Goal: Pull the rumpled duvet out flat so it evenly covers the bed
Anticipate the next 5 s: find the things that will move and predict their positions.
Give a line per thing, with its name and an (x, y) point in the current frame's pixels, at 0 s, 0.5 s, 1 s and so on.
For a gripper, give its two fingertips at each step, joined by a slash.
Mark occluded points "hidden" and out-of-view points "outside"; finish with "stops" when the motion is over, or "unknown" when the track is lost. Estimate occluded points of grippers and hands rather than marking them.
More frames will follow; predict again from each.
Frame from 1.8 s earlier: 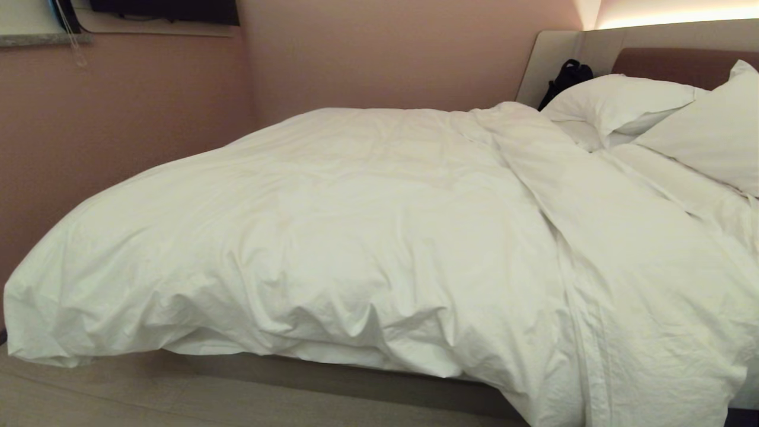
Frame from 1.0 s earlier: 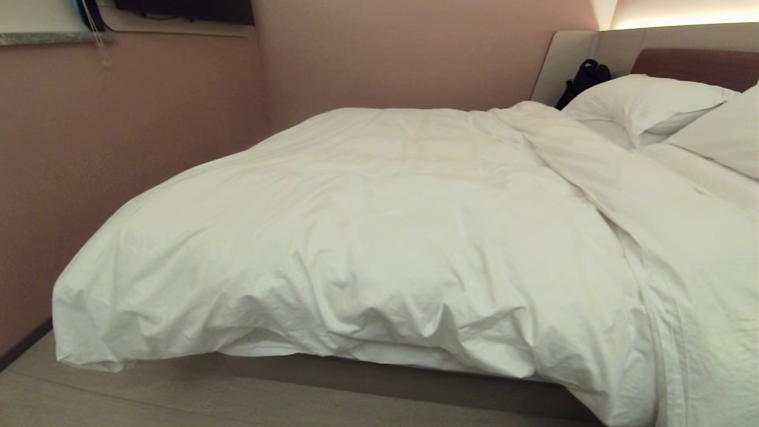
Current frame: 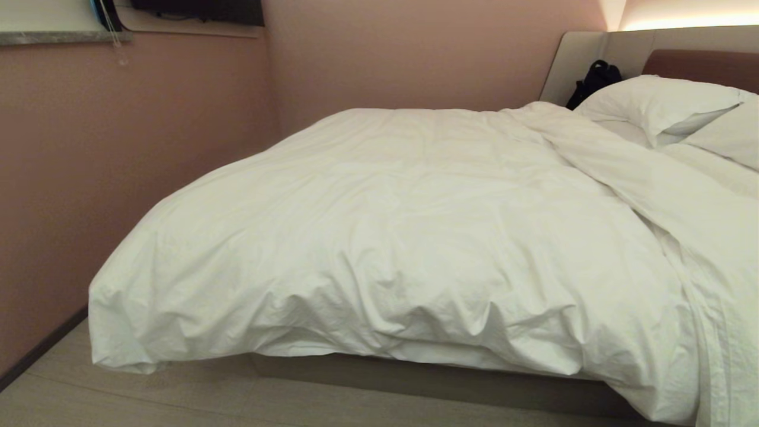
robot's right gripper: outside outside (726, 423)/(726, 423) (632, 388)/(669, 394) (559, 353)/(604, 359) (518, 299)/(561, 304) (512, 293)/(556, 299) (507, 301)/(551, 307) (507, 304)/(549, 309) (524, 305)/(533, 306) (533, 303)/(533, 303)

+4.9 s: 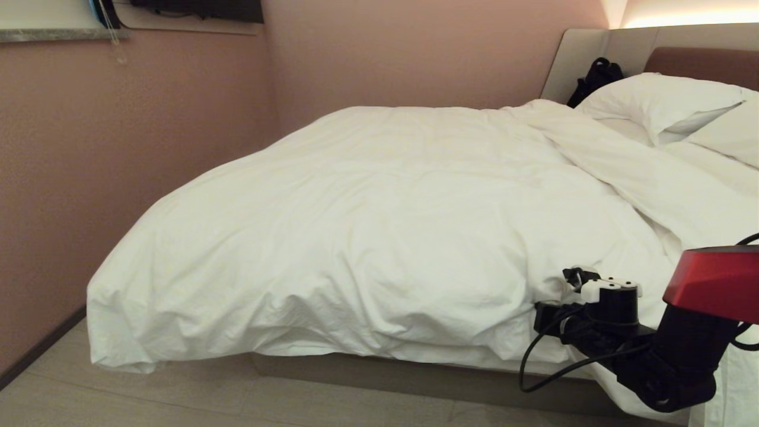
robot's right gripper: (531, 303)/(531, 303) (549, 317)/(549, 317) (573, 355)/(573, 355) (582, 388)/(583, 388) (583, 403)/(583, 403) (577, 400)/(584, 399) (565, 381)/(603, 380) (596, 289)/(650, 291) (625, 233)/(651, 240) (592, 323)/(592, 323) (582, 399)/(582, 399)

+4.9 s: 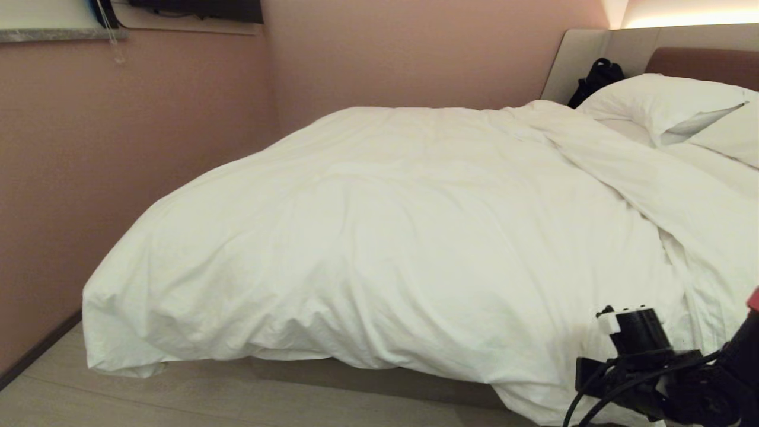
robot's right gripper: (581, 373)/(581, 374) outside (569, 378)/(569, 378) (589, 319)/(589, 319) (565, 332)/(565, 332) (548, 367)/(548, 367) (539, 367)/(539, 367) (540, 387)/(540, 387) (534, 384)/(534, 384) (507, 343)/(508, 343) (491, 348)/(491, 348)

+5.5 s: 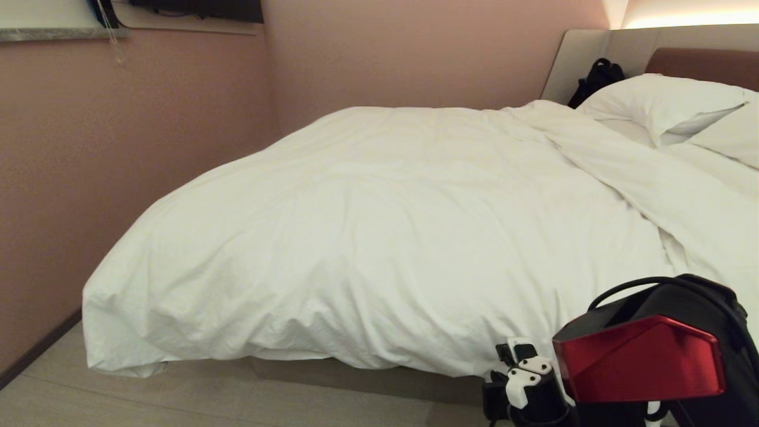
robot's right gripper: (491, 373)/(491, 373) (492, 381)/(492, 381) (498, 378)/(498, 378) (514, 353)/(514, 353) (525, 335)/(525, 335) (555, 297)/(555, 297) (675, 249)/(675, 249) outside outside stops

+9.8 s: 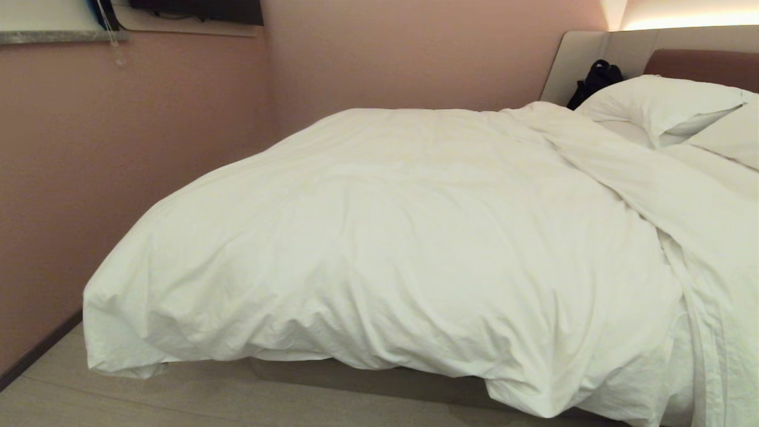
white duvet: (455, 249) (455, 249) (455, 249) (461, 249) (481, 249) (504, 249) (526, 248) (548, 246) (570, 245) (590, 243) (610, 242)

